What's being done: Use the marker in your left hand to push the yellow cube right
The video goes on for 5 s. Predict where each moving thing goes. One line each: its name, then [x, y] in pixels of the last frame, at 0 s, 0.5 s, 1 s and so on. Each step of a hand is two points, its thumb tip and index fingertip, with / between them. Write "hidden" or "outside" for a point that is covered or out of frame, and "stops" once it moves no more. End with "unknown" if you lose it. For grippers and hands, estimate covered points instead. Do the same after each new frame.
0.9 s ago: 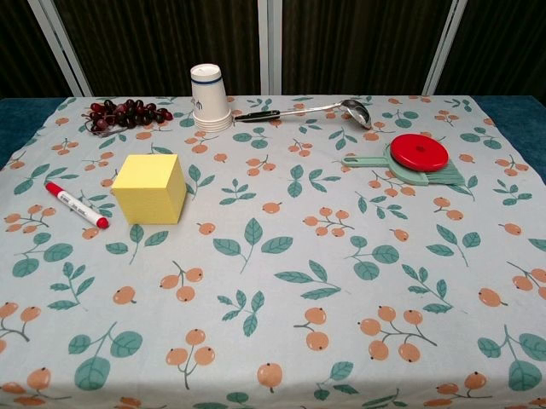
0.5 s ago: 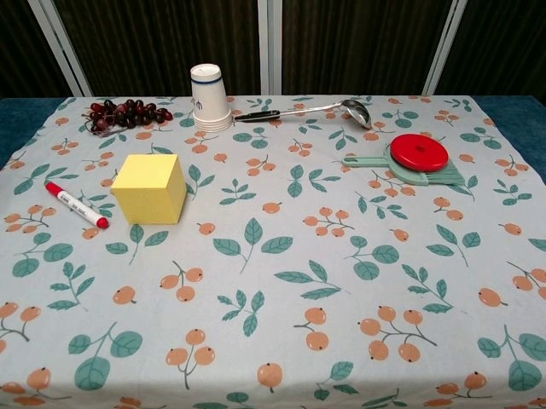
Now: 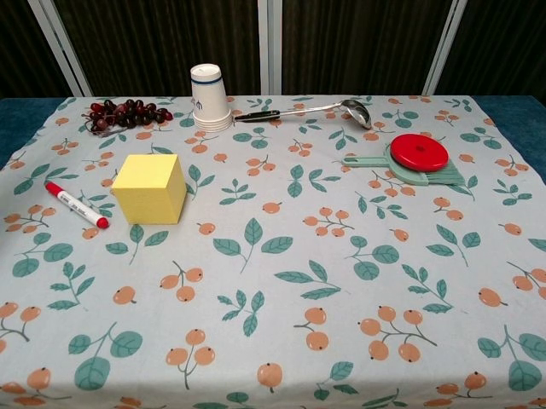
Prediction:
red and white marker: [78, 204] [78, 204] [78, 204] [78, 204] [66, 214] [67, 213] [64, 214] [61, 214] [51, 201] [40, 196] [58, 191]
five-fingered robot hand: outside [32, 191]/[81, 144] [59, 222]/[105, 183] [56, 228]/[89, 199] [47, 232]/[72, 206] [63, 226]/[81, 204] [66, 226]/[74, 213] [68, 223]/[68, 211] [58, 210]/[62, 196] [48, 205]/[51, 190] [68, 200]/[70, 185]

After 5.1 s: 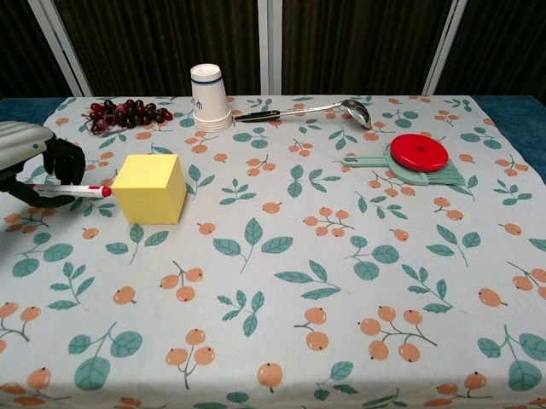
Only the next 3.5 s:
red and white marker: [63, 190] [113, 187] [151, 182] [163, 183] [183, 186] [239, 182] [270, 176] [169, 176]
yellow cube: [150, 188] [182, 188] [220, 183] [235, 182] [257, 182] [314, 182] [345, 184] [341, 186]
five-fingered robot hand: [73, 199]/[75, 184] [124, 197]/[125, 182] [161, 190]/[163, 177] [174, 191]/[177, 179] [194, 195]/[196, 182] [250, 192]/[253, 178] [281, 184]/[283, 171] [180, 186]/[183, 172]

